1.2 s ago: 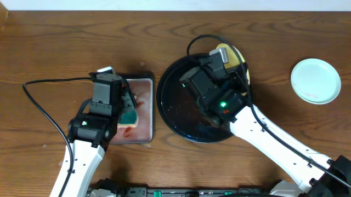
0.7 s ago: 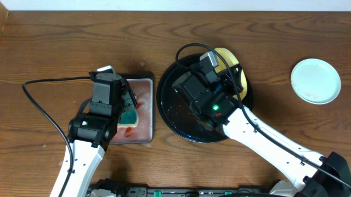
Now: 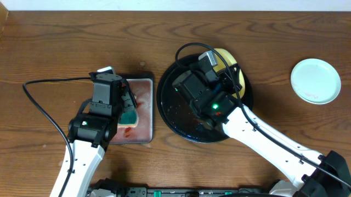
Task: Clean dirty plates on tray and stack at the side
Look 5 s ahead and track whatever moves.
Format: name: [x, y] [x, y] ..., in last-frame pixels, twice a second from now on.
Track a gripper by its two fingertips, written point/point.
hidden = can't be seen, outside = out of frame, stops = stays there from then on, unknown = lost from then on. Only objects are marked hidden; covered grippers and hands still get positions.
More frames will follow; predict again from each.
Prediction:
yellow plate: [227, 74] [221, 79] [265, 79] [311, 78] [319, 81] [316, 80] stops
robot's left gripper: [115, 90]/[133, 85] [115, 91]/[133, 87] [115, 92]/[133, 88] [115, 92]/[133, 88] [115, 92]/[133, 88] [115, 92]/[133, 88] [115, 92]/[133, 88] [114, 92]/[133, 88] [103, 98]/[131, 93] [80, 111]/[111, 109] [92, 112]/[120, 111]
robot's right gripper: [239, 65]/[239, 65] [244, 73]/[244, 73] [306, 77]/[306, 77] [349, 92]/[349, 92] [336, 90]/[342, 100] [348, 65]/outside [288, 86]/[317, 93] [279, 108]/[307, 118] stops

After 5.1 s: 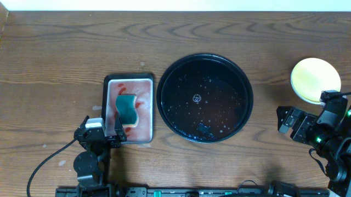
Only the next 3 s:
robot's right gripper: [279, 109]/[307, 118] [279, 109]/[307, 118] [272, 115]/[306, 118] [252, 126]/[281, 124] [248, 126]/[275, 125] stops

